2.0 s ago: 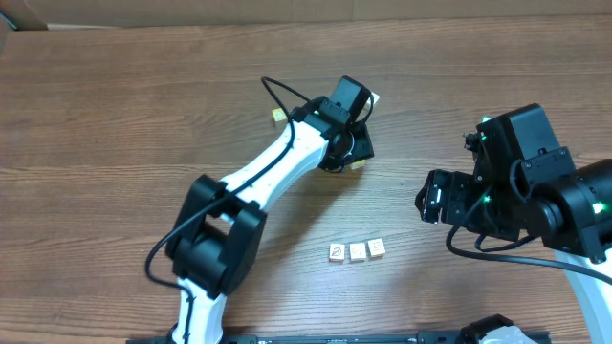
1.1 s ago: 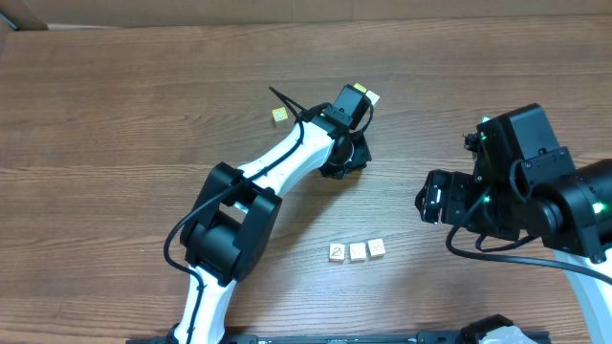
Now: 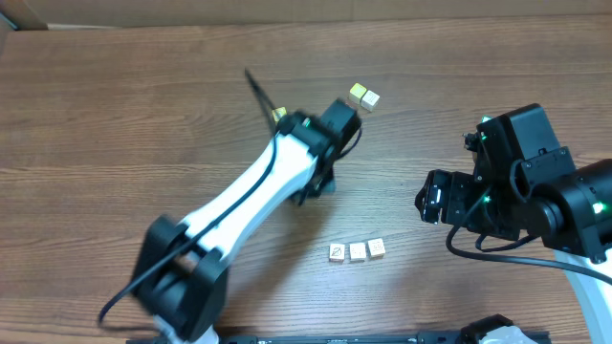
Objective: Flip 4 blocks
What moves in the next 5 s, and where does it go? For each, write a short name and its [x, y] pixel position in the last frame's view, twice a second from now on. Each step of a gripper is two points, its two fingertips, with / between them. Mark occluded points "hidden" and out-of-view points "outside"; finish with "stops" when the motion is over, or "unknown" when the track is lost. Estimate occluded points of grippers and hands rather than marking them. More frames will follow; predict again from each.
yellow-faced wooden block: [280, 117] [280, 117] hidden hidden hidden hidden hidden hidden [276, 125] [295, 135] hidden
robot's left gripper: [296, 192]/[298, 192] [290, 261]/[303, 259] [289, 205]/[307, 200] [288, 133]/[307, 124] [270, 123]/[294, 112] [276, 128]/[294, 122] [267, 123]/[281, 118] [271, 122]/[276, 120] [266, 126]/[271, 125] [304, 138]/[310, 138] [293, 190]/[298, 189]

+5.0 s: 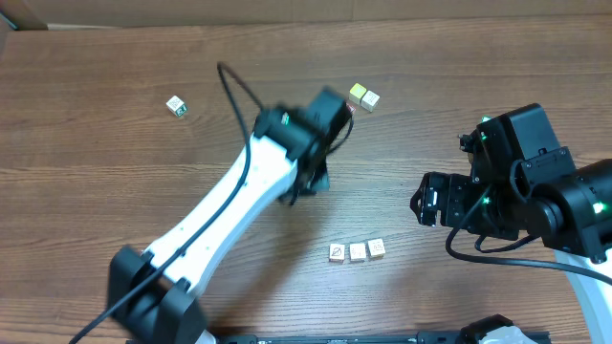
robot's left gripper: [293, 190]/[298, 189] [307, 259]/[312, 258] [311, 256]/[316, 256] [313, 254]/[318, 254] [317, 253]/[322, 253] [315, 256]/[320, 256] [315, 257]/[320, 256] [311, 259]/[321, 258] [306, 260]/[325, 258] [306, 252]/[325, 251] [286, 267]/[286, 267]
robot's right gripper: [415, 206]/[466, 214] [415, 206]/[466, 214] [415, 206]/[466, 214] [415, 206]/[466, 214] [415, 206]/[466, 214] [415, 206]/[466, 214] [415, 206]/[466, 214] [414, 206]/[466, 214] [414, 206]/[466, 214] [414, 205]/[466, 214] [432, 208]/[454, 213]

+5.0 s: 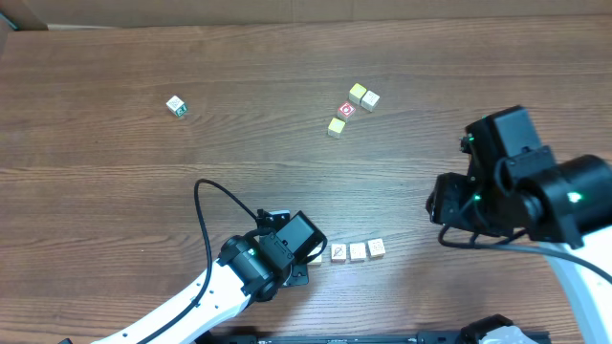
yellow-faced wooden block: [315, 255] [315, 255] [315, 255] [315, 254] [320, 253] [323, 253] stops
robot's left gripper: [286, 267]/[286, 267] [292, 263]/[292, 263] [296, 256]/[296, 256] [301, 262]/[302, 262] [307, 259]/[307, 259] [312, 257]/[312, 257] stops
robot's right gripper: [432, 208]/[454, 213] [427, 236]/[433, 237] [418, 248]/[424, 249] [416, 248]/[423, 250] [416, 249]/[422, 251] [416, 250]/[423, 252] [413, 242]/[419, 244] [406, 246]/[412, 248] [397, 239]/[403, 242] [393, 242]/[397, 244] [392, 242]/[395, 243]

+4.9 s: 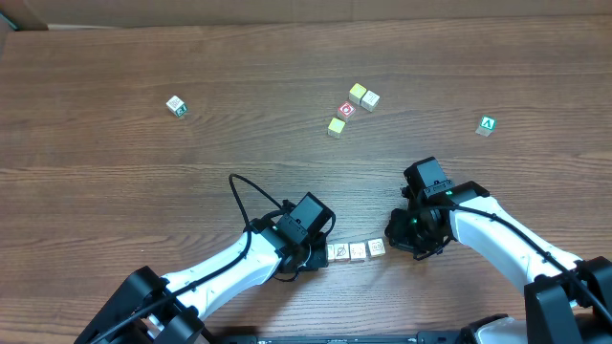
white picture block: [358, 251] [358, 251] [358, 251] [358, 251] [355, 251] [354, 251] [354, 251] [354, 251] [352, 252] [348, 252] [345, 253]
cream picture block: [377, 247] [377, 247] [373, 248] [373, 248] [370, 249] [369, 249] [370, 250] [369, 250] [368, 252] [363, 253] [361, 255]
robot's left gripper: [314, 258]/[314, 258] [314, 258]/[314, 258] [314, 258]/[314, 258] [314, 258]/[314, 258] [314, 258]/[314, 258] [313, 254]/[313, 254] [313, 254]/[313, 254] [312, 253]/[312, 253] [308, 251]/[308, 251] [304, 247]/[304, 247] [304, 247]/[304, 247]
robot's right gripper: [393, 243]/[396, 244] [391, 244]/[392, 244] [383, 251]/[383, 251] [382, 251]/[382, 251] [379, 252]/[379, 252] [379, 252]/[379, 252] [379, 253]/[379, 253] [379, 254]/[379, 254] [377, 257]/[378, 257] [375, 262]/[375, 262] [369, 264]/[369, 264]

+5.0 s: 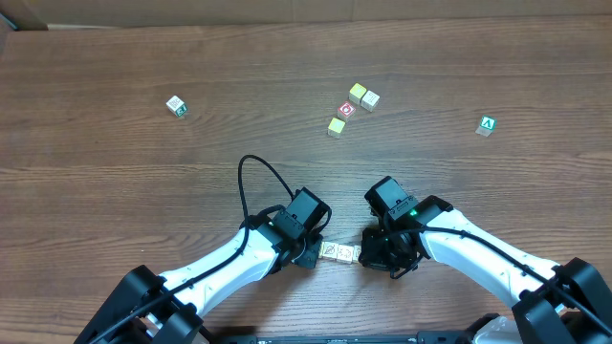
robot's left gripper: [304, 247]/[304, 247] [302, 244]/[302, 244] [301, 241]/[301, 241] [302, 239]/[302, 239] [302, 238]/[302, 238] [305, 235]/[305, 235] [305, 233]/[305, 233] [303, 231]/[303, 231] [302, 227]/[302, 227] stops
robot's right gripper: [369, 264]/[369, 264] [370, 266]/[370, 266] [368, 266]/[368, 266] [364, 271]/[364, 271] [363, 271]/[363, 271] [364, 273]/[364, 273] [364, 273]/[364, 273] [359, 277]/[359, 277] [355, 278]/[355, 278] [355, 274]/[355, 274] [356, 273]/[356, 273]

